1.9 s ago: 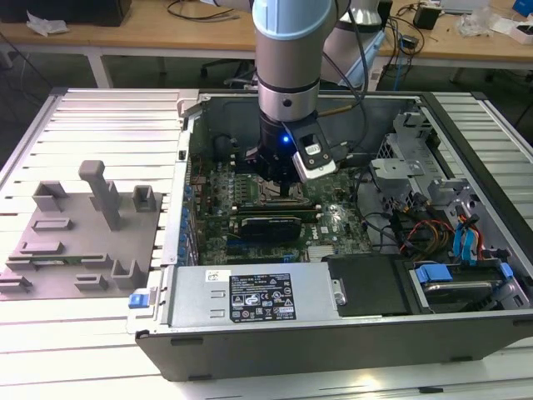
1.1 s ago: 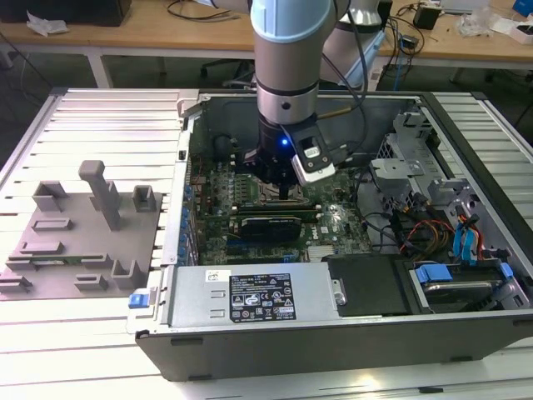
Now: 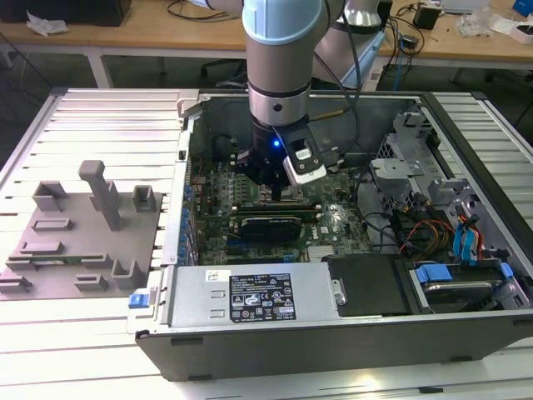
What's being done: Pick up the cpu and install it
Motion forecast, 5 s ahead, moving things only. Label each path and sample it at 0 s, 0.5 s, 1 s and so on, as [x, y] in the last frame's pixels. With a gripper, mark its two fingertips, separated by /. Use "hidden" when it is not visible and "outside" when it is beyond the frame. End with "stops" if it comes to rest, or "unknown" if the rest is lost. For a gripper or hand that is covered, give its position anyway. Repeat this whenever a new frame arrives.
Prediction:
gripper: [278, 198]/[277, 198] [275, 198]/[275, 198] [274, 199]/[273, 199] [273, 200]/[273, 200] [273, 200]/[272, 200] [270, 201]/[270, 201] [263, 203]/[263, 203] [261, 203]/[261, 203] stops

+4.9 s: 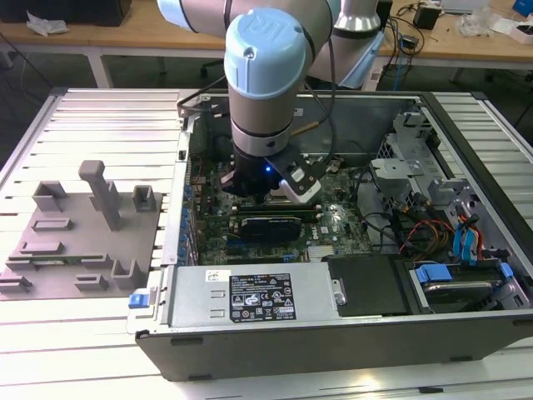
gripper: [259, 201]/[259, 201] [260, 200]/[259, 200] [260, 200]/[259, 200] [261, 190]/[260, 191] [261, 185]/[261, 185] [268, 180]/[268, 180] [271, 182]/[271, 182] [272, 184]/[272, 184] [273, 187]/[272, 187] [274, 189]/[274, 189] [275, 193]/[274, 193]

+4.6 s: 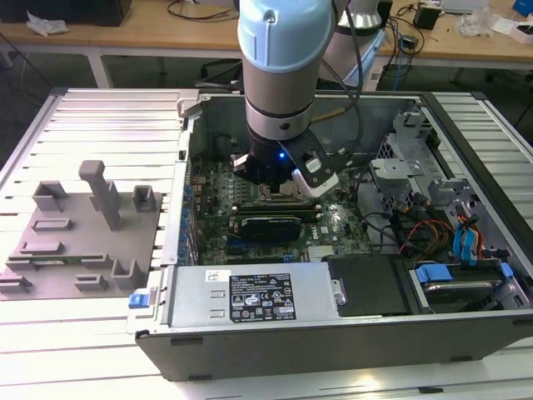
gripper: [274, 190]/[274, 190] [274, 193]/[274, 193] [267, 195]/[266, 195] [267, 195]/[266, 195] [267, 195]/[266, 195] [267, 195]/[266, 195] [264, 196]/[263, 196] [264, 196]/[263, 196] [265, 199]/[265, 199] stops

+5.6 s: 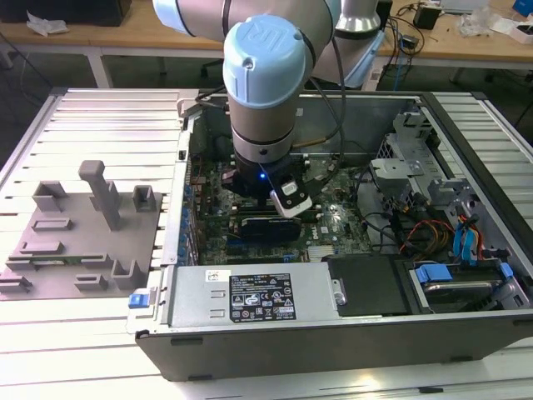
gripper: [263, 203]/[263, 203] [261, 203]/[261, 203] [261, 203]/[261, 203] [261, 200]/[260, 200] [260, 197]/[260, 197] [260, 195]/[260, 195] [260, 186]/[260, 186] [261, 182]/[261, 182] [267, 186]/[266, 186] [276, 187]/[276, 187] [277, 189]/[276, 189]

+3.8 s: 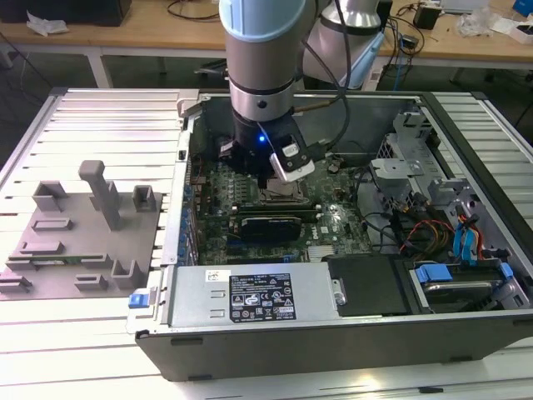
gripper: [264, 186]/[264, 186] [276, 186]/[275, 186] [277, 188]/[276, 188] [274, 190]/[274, 190] [268, 193]/[267, 193] [264, 197]/[264, 197] [260, 201]/[260, 201] stops

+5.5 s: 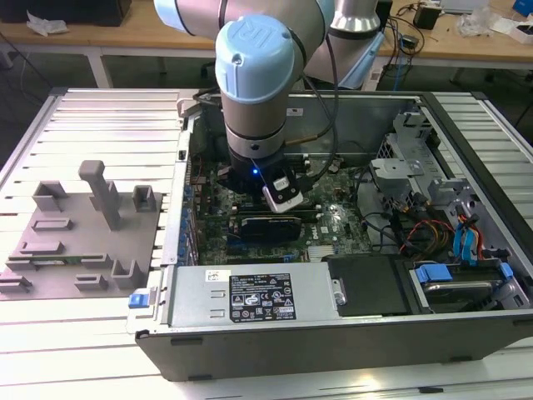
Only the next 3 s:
gripper: [258, 201]/[258, 201] [258, 199]/[258, 199] [259, 189]/[258, 189] [259, 183]/[259, 183] [276, 183]/[276, 183] [285, 182]/[284, 182] [284, 178]/[284, 178]

